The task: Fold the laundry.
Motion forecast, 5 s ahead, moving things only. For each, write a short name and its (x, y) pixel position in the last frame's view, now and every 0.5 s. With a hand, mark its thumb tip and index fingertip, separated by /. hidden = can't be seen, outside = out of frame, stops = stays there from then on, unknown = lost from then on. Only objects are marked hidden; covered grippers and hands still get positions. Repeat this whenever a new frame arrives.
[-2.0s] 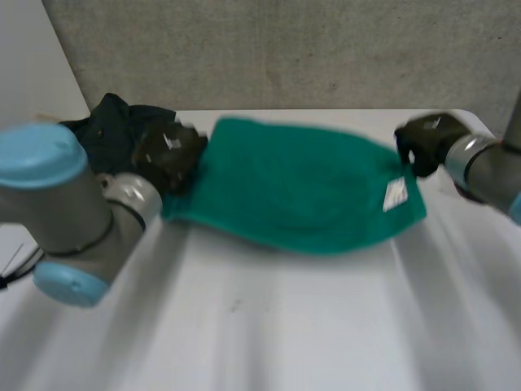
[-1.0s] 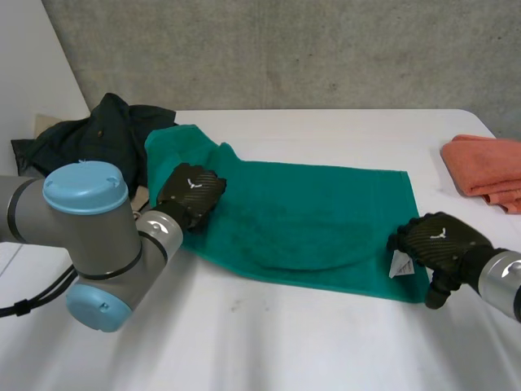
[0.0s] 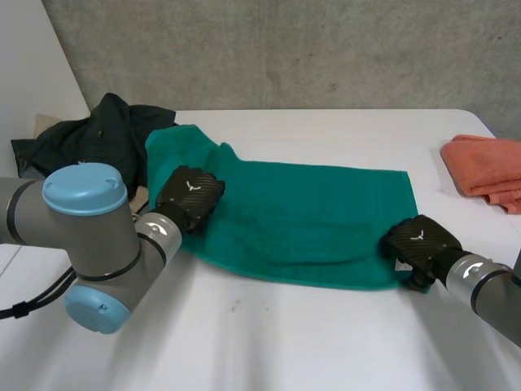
green towel: (281, 215) (281, 208) (287, 202) (290, 204) (288, 202) (290, 203) (291, 204) (291, 203) (295, 202) (309, 195) (310, 180)
left robot hand: (199, 234)/(218, 204) (182, 237)/(202, 205) (163, 232)/(182, 198) (174, 214)/(195, 184) (165, 195)/(184, 162) (176, 214)/(196, 181) (172, 227)/(190, 195) (169, 212)/(186, 187) (173, 207)/(190, 186) (143, 168)/(160, 149) (114, 181)/(132, 159)
right robot hand: (409, 284)/(384, 253) (428, 255)/(406, 233) (451, 246)/(429, 221) (447, 255)/(425, 228) (452, 249)/(429, 222) (452, 251)/(429, 223) (449, 256)/(426, 228) (448, 259)/(425, 232) (447, 261)/(423, 234) (483, 214)/(463, 188) (519, 167)/(506, 143)

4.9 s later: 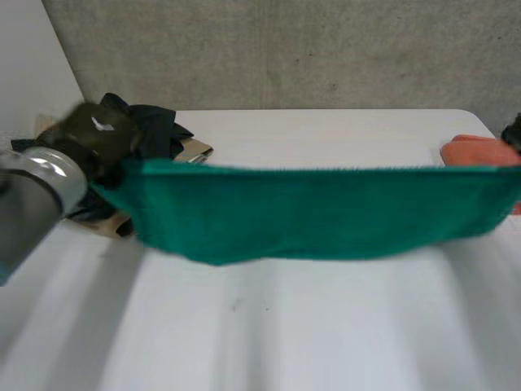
green towel: (313, 210) (297, 57) (308, 185) (313, 251) (313, 224) (313, 227) (313, 227) (313, 227) (315, 228) (353, 239) (310, 240)
left robot hand: (114, 181)/(132, 159) outside (161, 223)/(181, 189) (132, 298)/(160, 264) (176, 192)/(191, 164) (179, 217)/(201, 171) (176, 241)/(199, 178) (177, 239)/(199, 171) (177, 238)/(200, 168) (167, 229)/(189, 156) (153, 235)/(175, 159)
right robot hand: (519, 167)/(506, 143) outside (474, 213)/(456, 191) (508, 251)/(487, 230) (459, 193)/(442, 165) (483, 226)/(455, 172) (513, 251)/(488, 212) (499, 259)/(474, 215) (496, 259)/(476, 232) (486, 202)/(467, 177) (282, 261)/(260, 229)

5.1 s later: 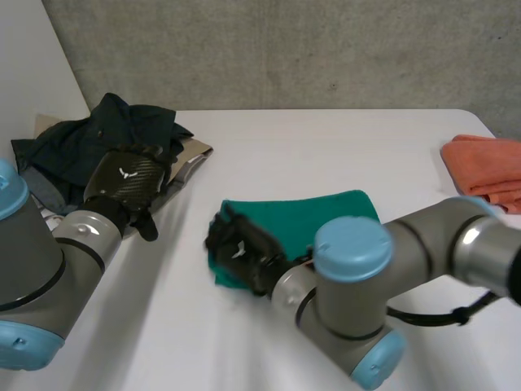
green towel: (297, 240) (316, 246) (265, 251) (267, 251) (265, 252) (263, 250) (277, 213) (375, 106) (477, 145) (498, 158) (498, 159)
left robot hand: (151, 237)/(172, 160) (177, 222)/(201, 144) (172, 222)/(197, 140) (245, 237)/(258, 165) (237, 257)/(252, 187) (273, 196)/(325, 116) (277, 210)/(334, 131) (270, 178)/(324, 91) (274, 193)/(329, 109) (283, 200)/(341, 114) (207, 158)/(251, 74)
right robot hand: (232, 279)/(209, 246) (409, 273)/(386, 244) (248, 283)/(215, 242) (307, 261)/(281, 193) (329, 261)/(300, 196) (298, 301)/(265, 239) (307, 241)/(288, 209) (379, 104)/(365, 73) outside outside outside

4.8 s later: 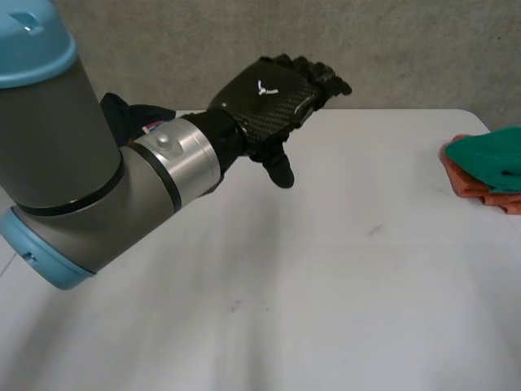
dark navy shorts: (102, 156) (102, 156) (112, 156) (215, 214) (296, 260) (293, 259) (309, 226) (323, 218) (326, 222) (320, 200) (311, 165)
left robot hand: (286, 184)/(348, 90) (90, 118)/(106, 49) (107, 126)/(116, 102) (202, 149)/(233, 102) (260, 186)/(306, 126) (179, 281)/(204, 248) (301, 284)/(326, 243) (286, 251)/(313, 189) (228, 244)/(255, 195) outside outside
right robot hand: outside (409, 219)/(366, 149) (411, 280)/(361, 217) (427, 259)/(386, 190) (435, 250)/(402, 182) (413, 292)/(380, 251) (365, 181)/(340, 138) (402, 150)/(376, 86) (420, 235)/(393, 182) (418, 217)/(394, 182) (436, 103)/(416, 72)

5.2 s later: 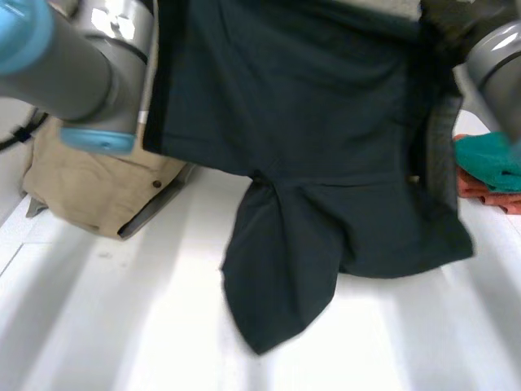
dark navy shorts: (308, 151) (303, 204) (303, 204) (310, 194) (324, 199) (341, 215) (352, 224) (355, 225) (358, 235) (346, 237) (333, 239)
left robot hand: outside (193, 112)/(208, 31) (274, 329)/(296, 262) (240, 251)/(261, 200) (235, 207)/(256, 159) (250, 184)/(272, 132) (252, 181)/(280, 122) (244, 218)/(270, 160) (224, 213)/(252, 132) (252, 204)/(281, 121) (280, 195)/(311, 111)
right robot hand: (444, 57)/(425, 29) (392, 129)/(366, 51) (420, 245)/(387, 195) (446, 225)/(419, 188) (445, 204)/(424, 168) (428, 182)/(410, 140) (442, 183)/(419, 143) (466, 251)/(445, 222) (431, 198)/(405, 161) (415, 210)/(386, 160) (398, 223)/(367, 160)

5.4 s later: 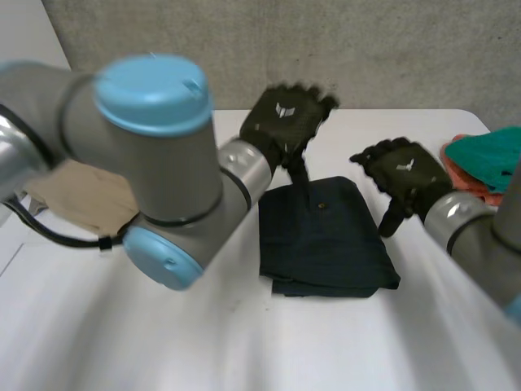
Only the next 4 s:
green towel: (498, 159) (498, 159) (498, 159) (498, 159) (496, 167) (494, 172) stops
dark navy shorts: (323, 240) (323, 240) (322, 189) (501, 70) (499, 116) (498, 143) stops
left robot hand: (303, 187)/(334, 103) (330, 208)/(400, 123) (326, 203)/(392, 117) (325, 168)/(393, 68) (335, 180)/(407, 78) (347, 177)/(425, 65) (146, 171)/(181, 99) (100, 195)/(127, 143) (101, 236)/(131, 193)
right robot hand: (385, 233)/(353, 159) (346, 297)/(322, 232) (350, 213)/(335, 175) outside outside outside (383, 254)/(334, 186) (394, 272)/(344, 207) (396, 276)/(347, 211)

